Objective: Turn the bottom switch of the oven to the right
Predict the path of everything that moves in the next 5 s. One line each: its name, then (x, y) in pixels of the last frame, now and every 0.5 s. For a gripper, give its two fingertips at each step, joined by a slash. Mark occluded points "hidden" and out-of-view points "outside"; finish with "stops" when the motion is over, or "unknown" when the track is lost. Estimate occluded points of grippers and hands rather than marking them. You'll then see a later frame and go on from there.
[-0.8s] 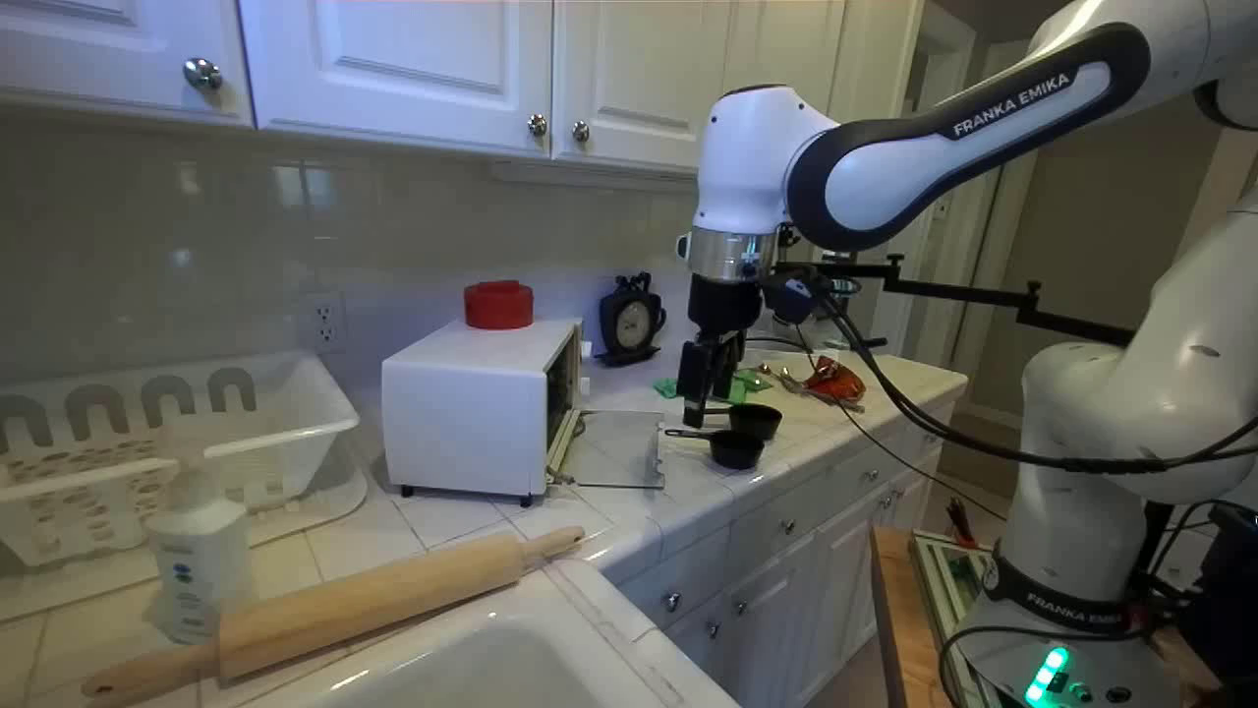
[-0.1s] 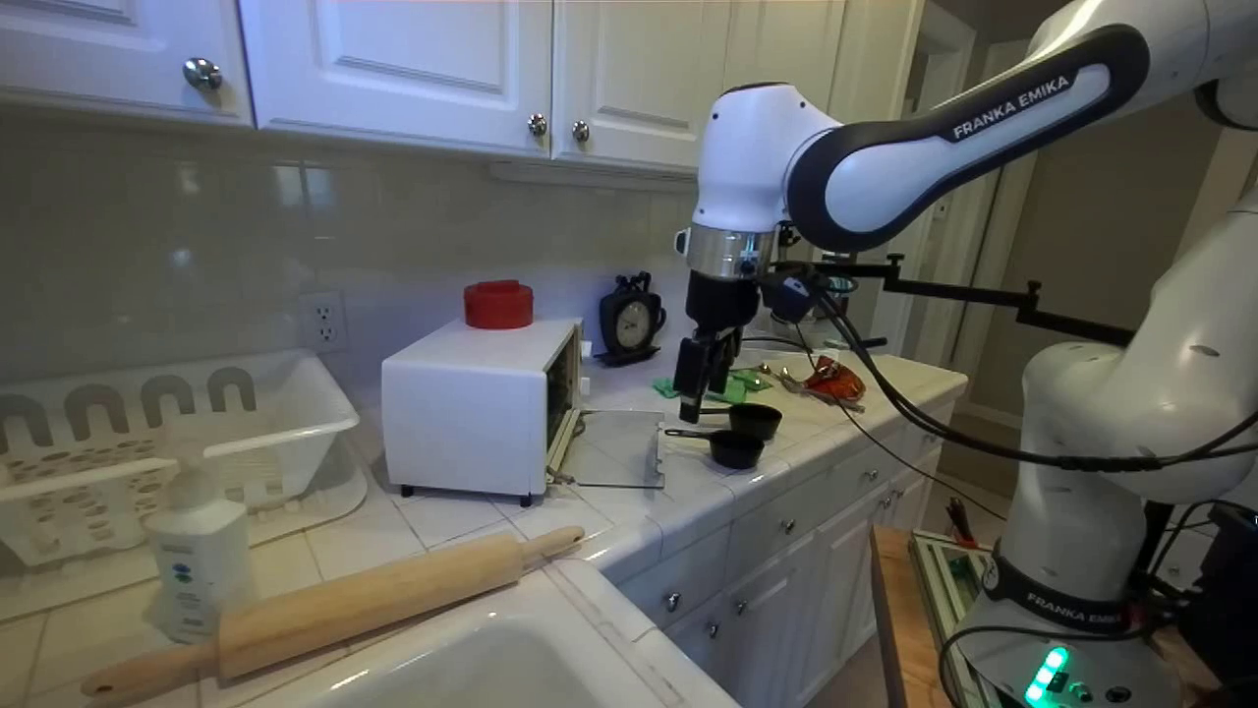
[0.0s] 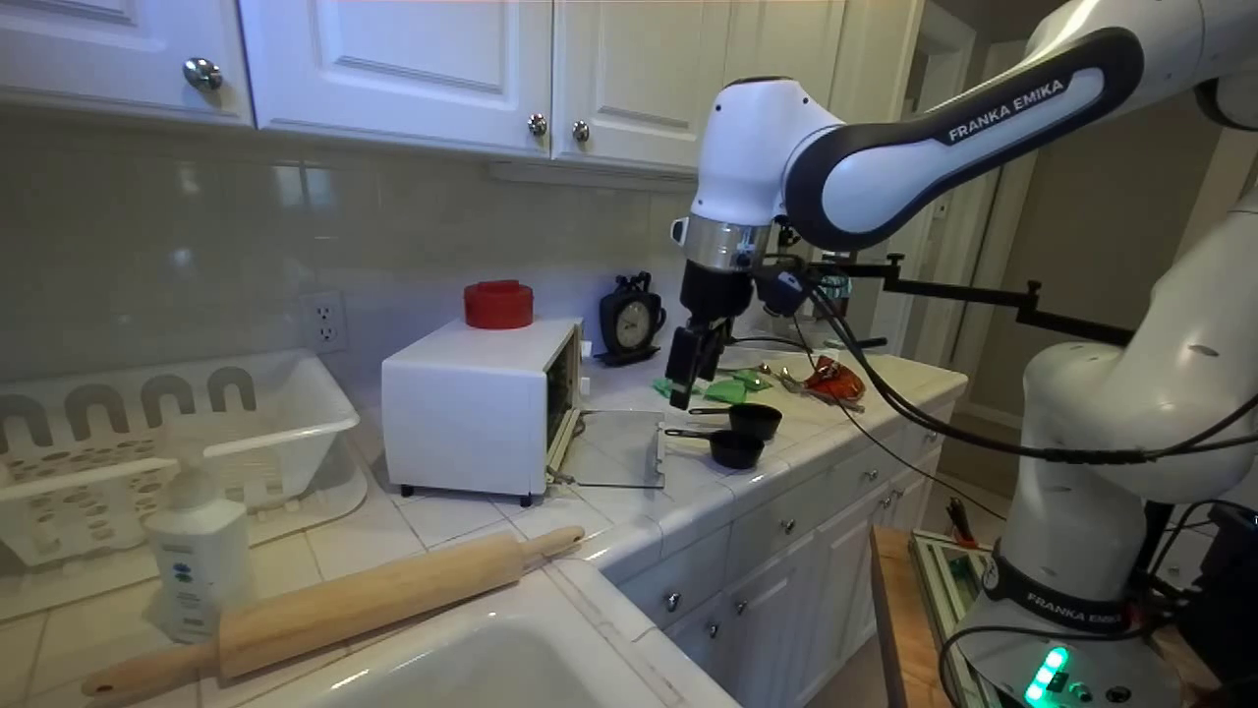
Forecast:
gripper: (703, 376)/(677, 402) (676, 329)/(655, 347) (679, 311)/(670, 328) (647, 313)/(631, 326) (642, 342)/(624, 356) (643, 344)/(627, 358) (629, 345)/(616, 357) (606, 356)/(596, 370) (593, 368)/(586, 378) (594, 378)/(588, 386) (590, 382)/(588, 384)

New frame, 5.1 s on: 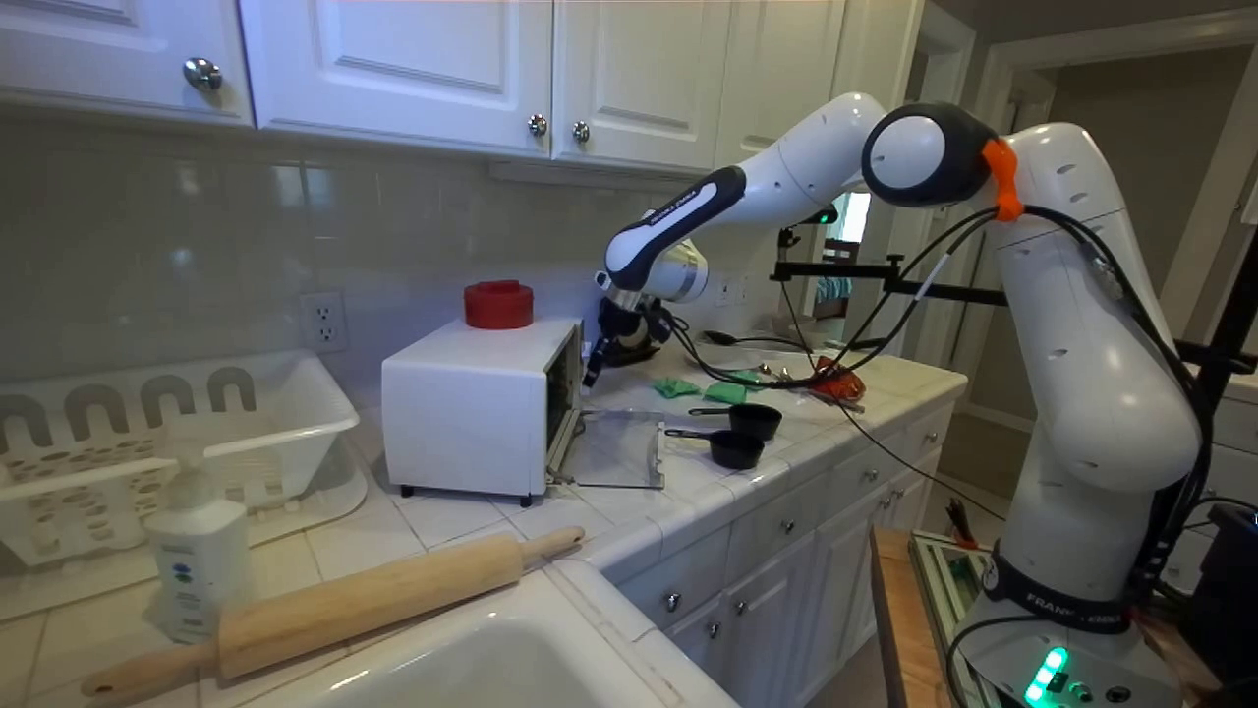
gripper: (590, 382)/(588, 384) (590, 382)/(589, 384) (596, 384)/(594, 385) (597, 386)/(595, 385) (597, 388)/(595, 386) (597, 389)/(595, 386) (598, 394)/(594, 386) (600, 397)/(590, 380) (604, 387)/(592, 369) (618, 376)/(605, 366) (624, 367)/(607, 369)

